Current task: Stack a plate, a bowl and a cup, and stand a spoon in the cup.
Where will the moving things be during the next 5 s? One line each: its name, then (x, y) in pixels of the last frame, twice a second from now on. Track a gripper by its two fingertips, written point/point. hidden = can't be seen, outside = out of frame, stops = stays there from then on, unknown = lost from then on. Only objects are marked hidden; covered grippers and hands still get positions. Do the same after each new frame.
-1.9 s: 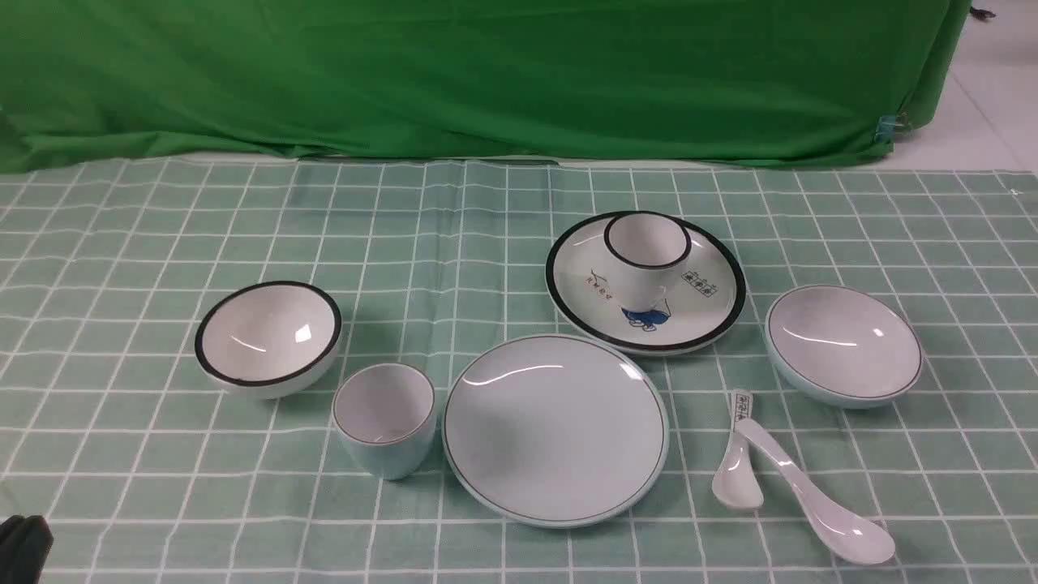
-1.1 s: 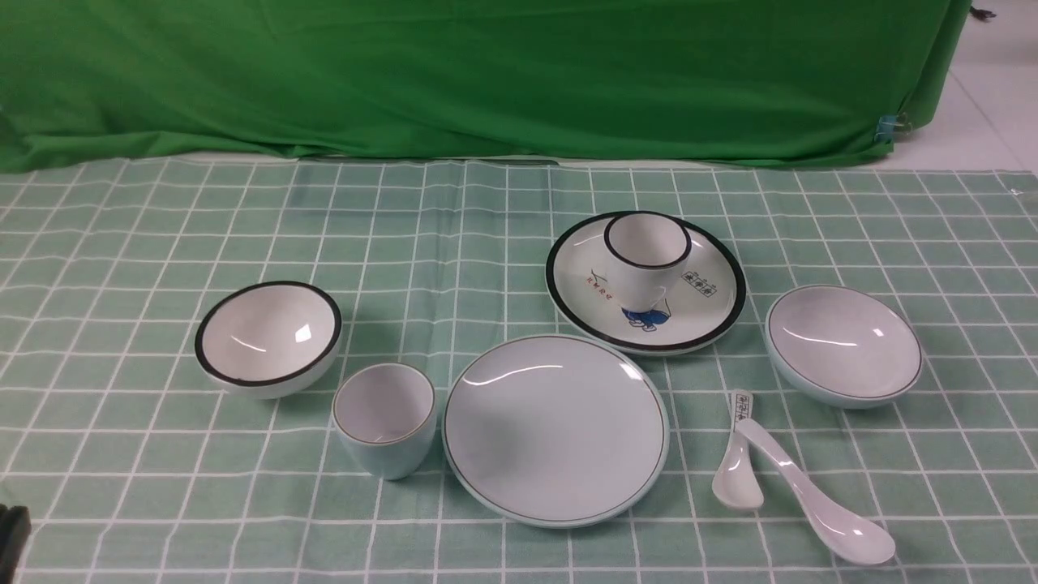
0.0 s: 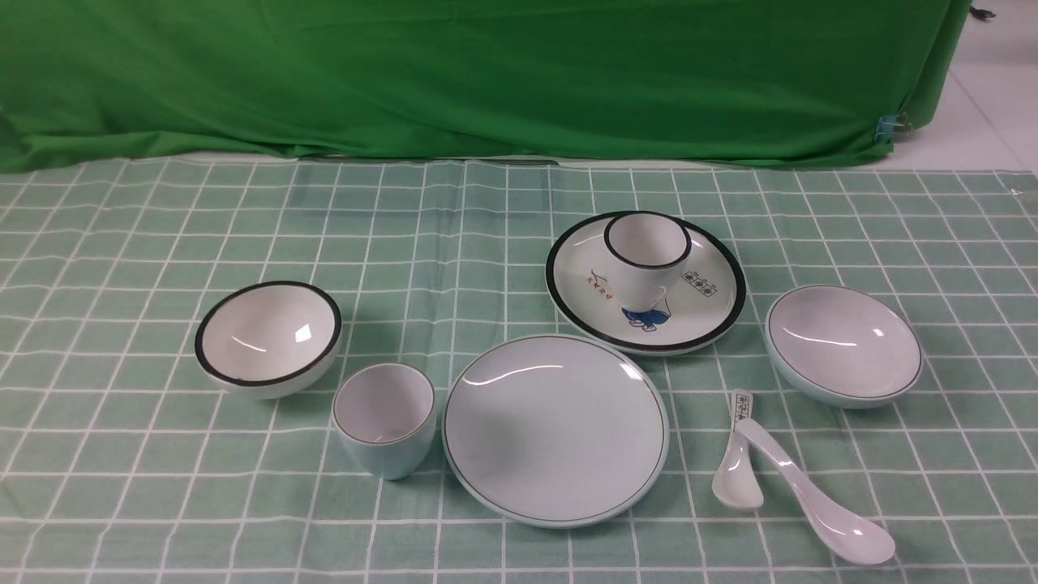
pale blue shallow bowl: (843, 346) (843, 346) (843, 346) (843, 346) (843, 346) (843, 346) (843, 346) (843, 346) (843, 346) (846, 346) (757, 349)
robot's left gripper: outside outside (109, 285)/(112, 286) (67, 328)/(70, 329) (214, 513)/(217, 514) (286, 475)/(288, 476) (289, 462)/(291, 463) (294, 490)/(296, 491) (238, 489)/(240, 491) (235, 506)/(237, 508) (230, 536)/(232, 538)
robot's right gripper: outside outside outside outside outside outside outside (882, 437)/(905, 421) (788, 378)/(826, 348) (780, 407)/(808, 381) (772, 362)/(778, 356)

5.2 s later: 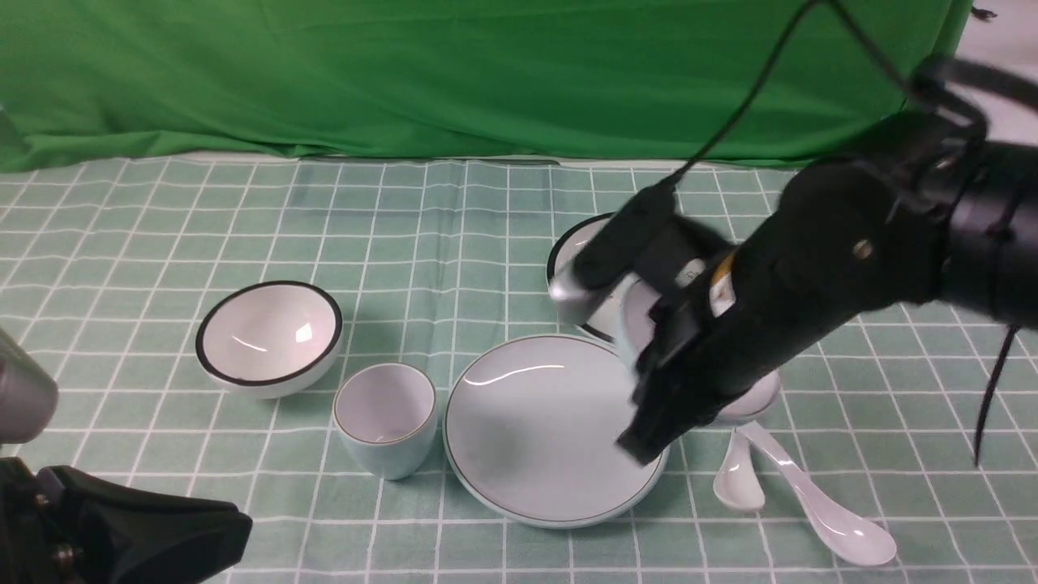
pale blue shallow bowl: (697, 352) (635, 384) (573, 417) stops
pale blue cup: (384, 420) (384, 420) (384, 420) (384, 420) (384, 420) (386, 407) (391, 373) (513, 342) (566, 389) (573, 393) (579, 394)
robot's left gripper: (229, 534)/(231, 536) (229, 534)/(231, 536) (229, 530)/(231, 532) (241, 536)/(242, 539) (361, 488)/(363, 491) (398, 427)/(426, 465) (402, 454)/(404, 457) (567, 396)/(569, 400) (591, 422)/(592, 425) (595, 428)/(597, 432) (592, 408)/(607, 442)
robot's right gripper: (668, 371)/(674, 363) (530, 452)/(535, 443) (518, 467)/(532, 444) (486, 451)/(528, 391) (748, 448)/(752, 440) (918, 535)/(925, 524) (988, 550)/(998, 536) (989, 550)/(1000, 535) (988, 552)/(1001, 534) outside/(996, 558) (970, 571)/(1035, 518)

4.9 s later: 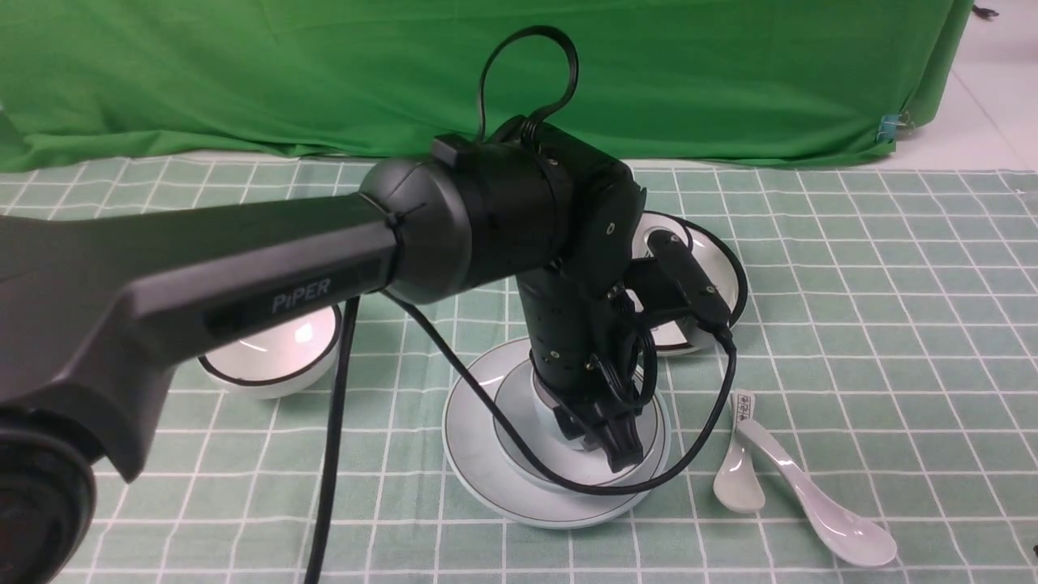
large plain white spoon: (821, 500) (822, 500) (823, 501) (824, 501) (750, 415) (677, 328) (617, 286) (584, 297) (571, 347) (558, 357) (558, 357)
robot's left gripper: (592, 417)/(604, 443) (603, 282)/(625, 312) (448, 287)/(448, 288) (343, 345)/(344, 346) (335, 336)/(337, 338) (318, 368)/(319, 370) (317, 366)/(318, 368) (313, 363)/(315, 365) (313, 360)/(314, 362) (272, 362)/(274, 364) (195, 484)/(197, 486)
robot's right gripper: outside/(1023, 535) (901, 498)/(959, 453) (799, 470)/(837, 442) (752, 454)/(785, 429) (771, 451)/(785, 440) (674, 253)/(697, 240) (605, 228)/(630, 216) (574, 232)/(595, 223) (559, 283)/(586, 270) (555, 242)/(607, 215) (760, 428)/(776, 414)

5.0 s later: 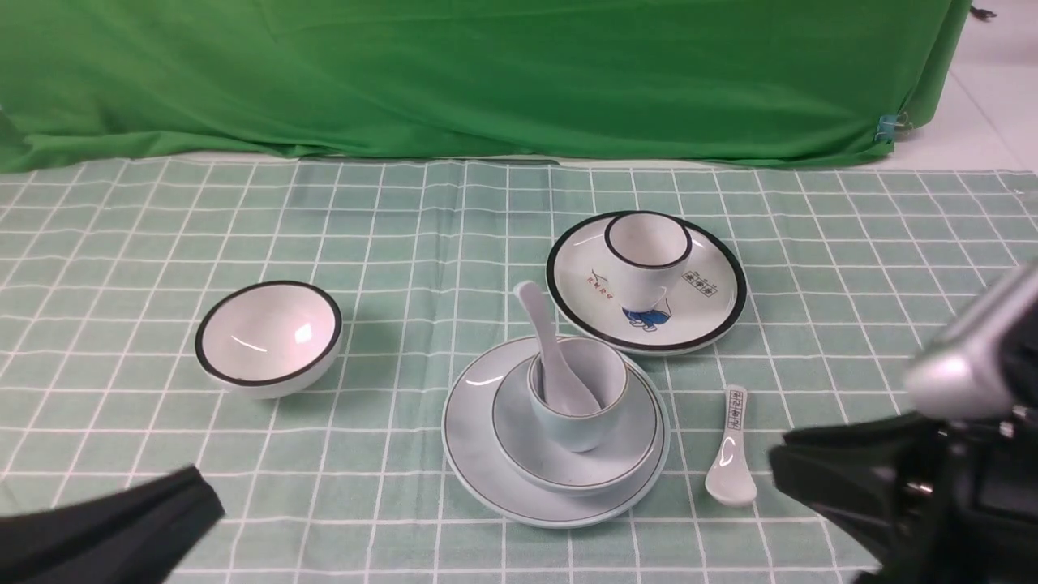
robot's left gripper: (195, 484)/(197, 486) (245, 559)/(247, 560) (250, 568)/(251, 570) (250, 568)/(251, 570) (250, 568)/(251, 570) (249, 566)/(250, 568) (34, 506)/(36, 506) (46, 534)/(49, 535) stops
robot's right gripper: (760, 428)/(776, 414) (816, 430)/(833, 413) outside outside outside outside outside outside stops

